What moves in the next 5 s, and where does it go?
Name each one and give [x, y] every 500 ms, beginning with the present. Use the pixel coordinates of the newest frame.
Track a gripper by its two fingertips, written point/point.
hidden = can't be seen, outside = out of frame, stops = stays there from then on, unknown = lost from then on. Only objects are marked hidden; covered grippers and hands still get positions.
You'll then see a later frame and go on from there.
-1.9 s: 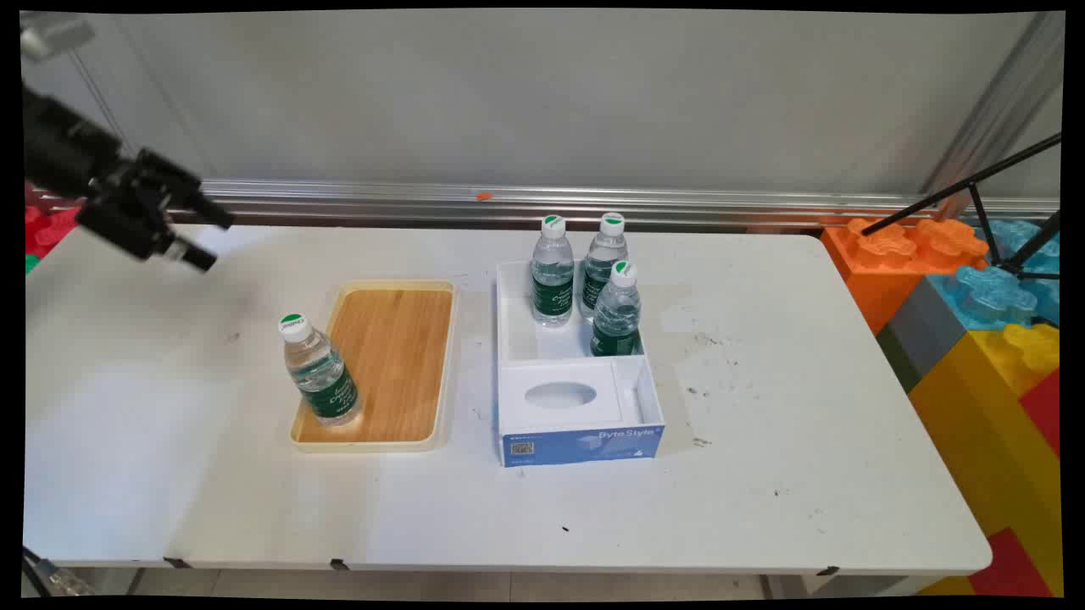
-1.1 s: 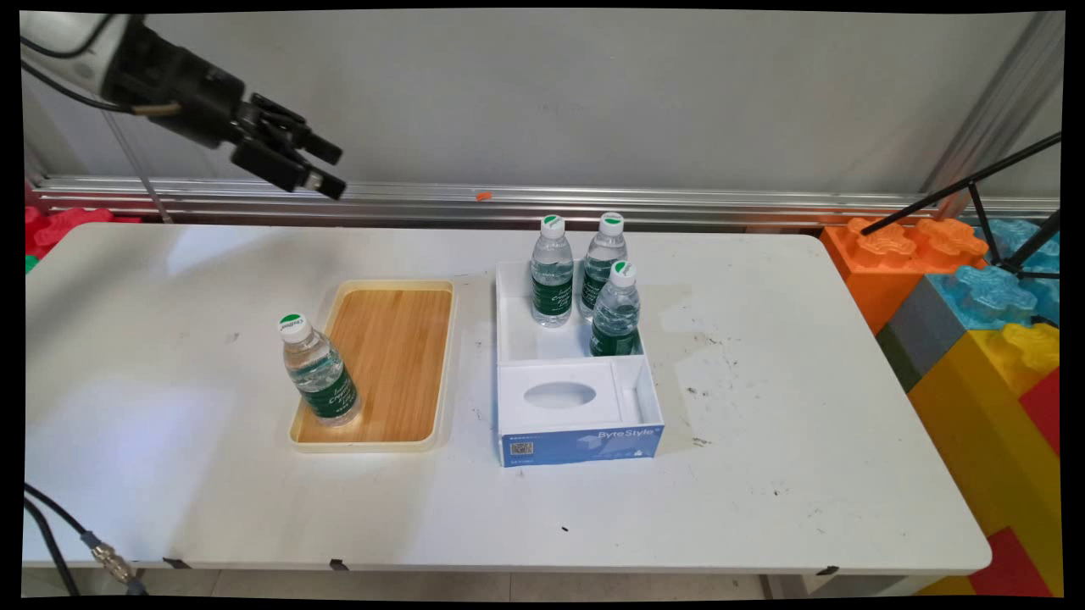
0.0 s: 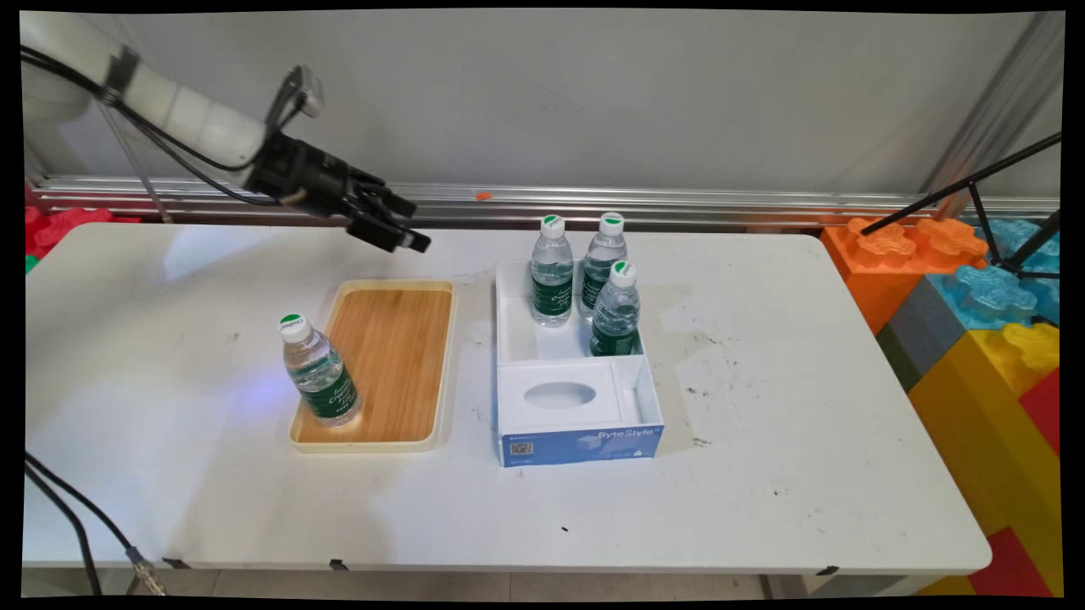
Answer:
water bottle with green label: [551, 274] [551, 274] [551, 274] [551, 274] [551, 274] [551, 274] [551, 271] [554, 270] [552, 269] [543, 269] [546, 239]
black two-finger gripper: [427, 244]/[415, 210] [465, 254]/[450, 221] [500, 263]/[480, 231] [527, 274]/[506, 242] [549, 280]/[528, 250] [561, 284]/[543, 257] [570, 286]/[553, 259] [570, 285]/[554, 261] [565, 283]/[550, 261] [558, 281]/[545, 258] [561, 252]/[548, 230]

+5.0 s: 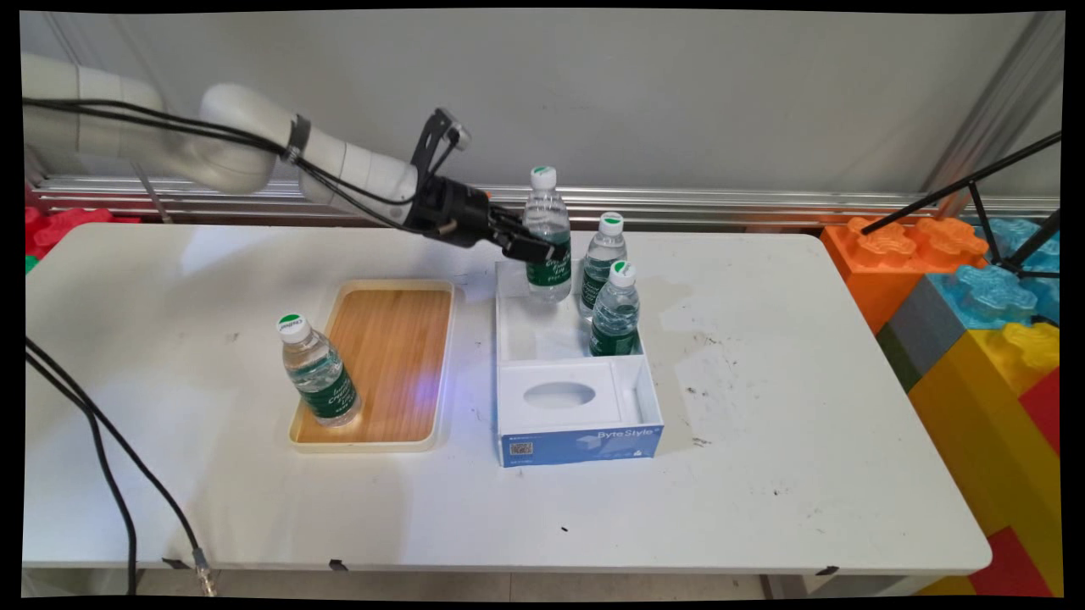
water bottle with green label: [546, 239] [517, 220] [453, 229] [414, 235] [380, 246] [356, 257] [351, 264] [357, 271] stops
black two-finger gripper: [561, 252]/[548, 230] [531, 233]/[519, 211] [467, 244]/[456, 220] [427, 251]/[419, 226] [390, 263]/[385, 237] [367, 274]/[362, 249] [362, 281]/[356, 255] [367, 287]/[362, 262] [378, 290]/[373, 264] [377, 290]/[372, 264] [364, 292]/[362, 260]

